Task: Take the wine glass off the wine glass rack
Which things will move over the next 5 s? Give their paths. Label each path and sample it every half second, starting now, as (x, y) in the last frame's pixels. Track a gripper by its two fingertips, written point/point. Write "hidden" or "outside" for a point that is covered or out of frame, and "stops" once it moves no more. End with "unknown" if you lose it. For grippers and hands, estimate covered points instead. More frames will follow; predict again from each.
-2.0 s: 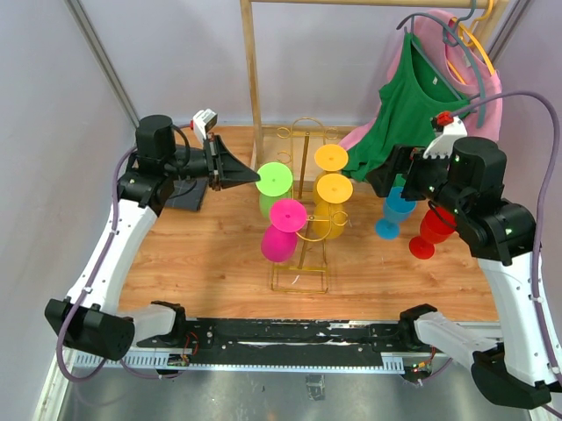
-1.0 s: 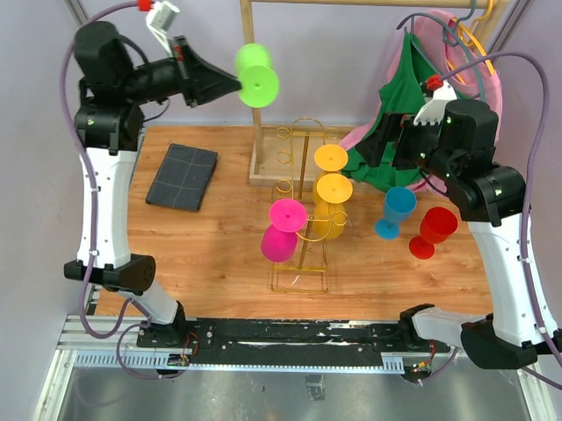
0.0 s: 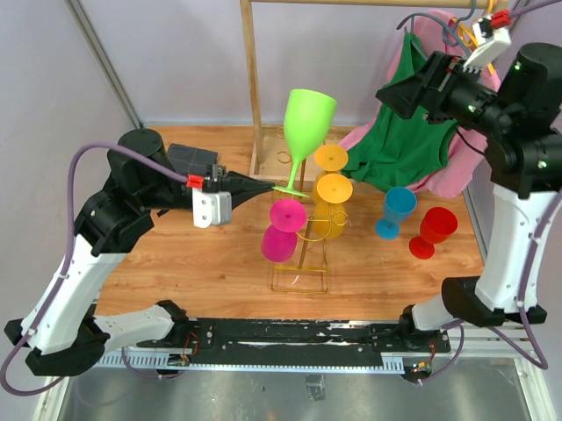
green wine glass: (307, 134) (293, 159) (280, 191) (277, 201) (275, 211) (321, 169) (388, 116) (517, 174) hidden hidden (496, 235)
robot's left gripper: (274, 187)/(274, 187) (258, 207)/(258, 207) (244, 235)/(244, 236) (236, 249)/(236, 249) (237, 250)/(237, 250) (235, 199)/(233, 238) (195, 151)/(219, 194) (198, 151)/(224, 193) (207, 152)/(232, 194) (208, 154)/(233, 196) (206, 159)/(231, 200)
robot's right gripper: (379, 93)/(407, 94) (357, 100)/(359, 102) (311, 162)/(315, 157) (296, 172)/(301, 165) (271, 206)/(275, 200) (273, 204)/(273, 203) (387, 110)/(387, 110) (557, 172)/(558, 172) (508, 223)/(509, 224) (484, 191)/(485, 192) (507, 218)/(508, 218)

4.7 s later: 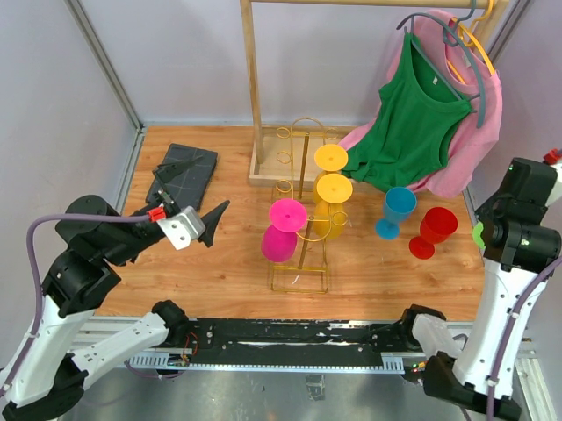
green wine glass: (502, 228) (491, 242) (479, 256) (475, 258) (471, 261) stops
robot's left gripper: (205, 156)/(231, 198) (207, 161)/(231, 203) (219, 161)/(240, 204) (217, 161)/(238, 203) (218, 162)/(239, 205) (219, 163)/(239, 206) (213, 147)/(240, 188) (242, 116)/(272, 141) (202, 135)/(224, 132) (236, 200)/(242, 189) (264, 216)/(267, 208)
robot's right gripper: (497, 211)/(498, 212) (491, 233)/(492, 234) (480, 243)/(480, 244) (476, 246)/(476, 246) (469, 245)/(474, 250) (476, 221)/(493, 237) (482, 169)/(509, 194) (426, 102)/(449, 121) (311, 122)/(343, 126) (335, 158)/(371, 156) (336, 157)/(375, 156)

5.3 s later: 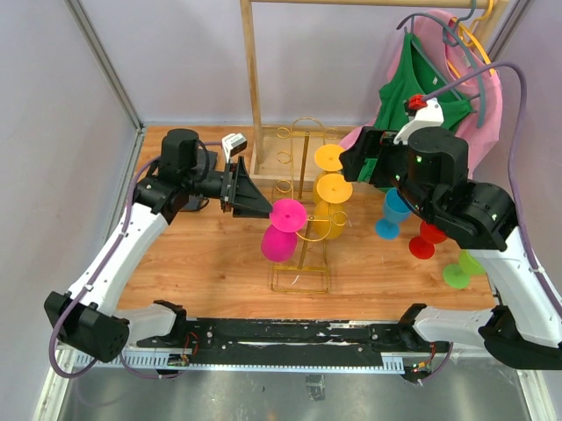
pink wine glass: (283, 231) (283, 231) (288, 225) (289, 220) (287, 219) (279, 218) (246, 165) (207, 94) (239, 123) (243, 199) (250, 223)
robot's left gripper: (270, 215)/(273, 208) (274, 215)/(276, 211) (276, 213)/(276, 213) (275, 210)/(275, 210) (269, 209)/(269, 209) (262, 210)/(262, 210) (238, 190)/(238, 190) (210, 105)/(210, 105) (220, 168)/(221, 168) (210, 239)/(210, 239) (212, 252)/(212, 252)
robot's right gripper: (343, 155)/(382, 156) (348, 154)/(387, 155) (349, 159)/(389, 160) (351, 160)/(390, 161) (353, 161)/(392, 163) (353, 162)/(392, 164) (352, 164)/(391, 166) (338, 113)/(380, 113) (307, 102)/(340, 102) (290, 136)/(310, 130) (254, 212)/(272, 197)

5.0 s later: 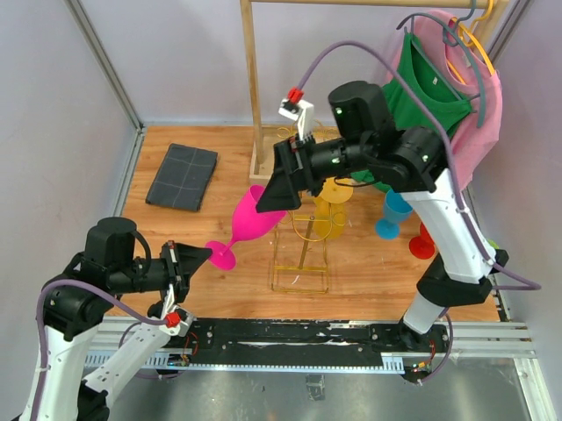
pink wine glass: (250, 223) (249, 225) (239, 209) (344, 144) (438, 166) (420, 227) (423, 272) (418, 282) (415, 274) (422, 273) (426, 274)
robot's left gripper: (212, 252)/(212, 252) (212, 251)/(212, 251) (207, 205)/(206, 223) (145, 44)/(195, 72) (162, 44)/(206, 54) (181, 83)/(218, 92) (186, 89)/(222, 98) (189, 92)/(224, 101) (186, 99)/(222, 109) (188, 103)/(223, 114) (187, 105)/(222, 116)
robot's right gripper: (258, 206)/(275, 192) (241, 237)/(249, 228) (237, 219)/(237, 218) (348, 113)/(349, 113) (458, 154)/(459, 154) (402, 230)/(404, 230) (408, 269)/(409, 269) (403, 279)/(405, 280) (401, 269)/(402, 269) (411, 265)/(412, 266) (412, 270)/(413, 270)

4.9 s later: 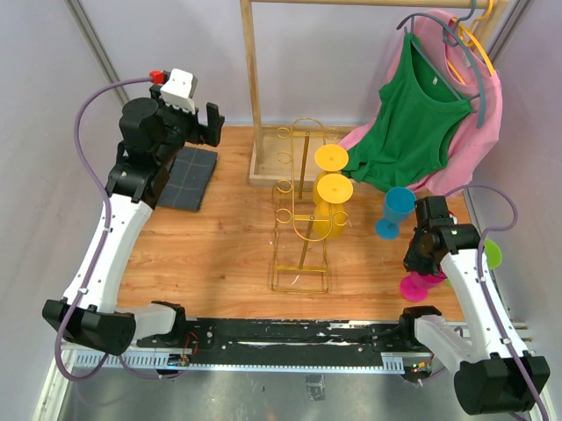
yellow wine glass: (332, 206) (332, 206) (332, 206) (332, 206) (332, 206) (332, 206) (332, 206) (331, 206) (338, 202) (341, 199) (349, 198)
robot's left gripper: (187, 104)/(222, 115) (187, 105)/(222, 117) (186, 108)/(221, 120) (185, 110)/(219, 123) (156, 83)/(190, 86) (192, 134)/(201, 117) (203, 136)/(210, 121) (204, 141)/(211, 126) stops
robot's right gripper: (412, 270)/(413, 271) (411, 265)/(413, 266) (406, 261)/(418, 265) (415, 229)/(440, 240) (381, 183)/(403, 193) (360, 170)/(373, 178) (345, 186)/(354, 193) (346, 185)/(349, 188) (346, 183)/(346, 184) (348, 179)/(348, 180) (360, 179)/(360, 180)

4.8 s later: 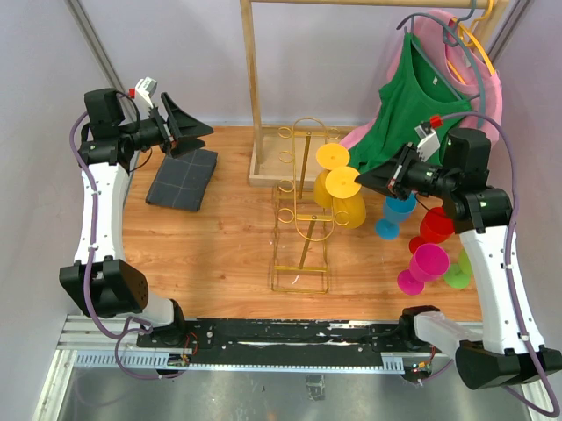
yellow wine glass: (346, 197) (355, 198) (372, 160) (309, 102) (259, 63) (255, 75) (253, 92) (259, 127) (249, 145) (239, 145) (228, 143)
robot's left gripper: (205, 143)/(212, 129) (205, 144)/(212, 129) (198, 128)/(206, 116) (184, 76)/(184, 66) (196, 85)/(194, 78) (193, 91)/(192, 94) (207, 113)/(207, 133) (216, 148)/(217, 188) (226, 152)/(224, 195) (225, 147)/(222, 186) (222, 166)/(221, 170)
robot's right gripper: (357, 179)/(357, 179) (367, 180)/(367, 180) (403, 138)/(403, 138) (367, 47)/(367, 47) (292, 44)/(292, 45) (304, 77)/(303, 77) (309, 101)/(308, 101) (316, 128)/(316, 128) (307, 143)/(307, 143) (305, 144)/(304, 144) (293, 131)/(292, 131)

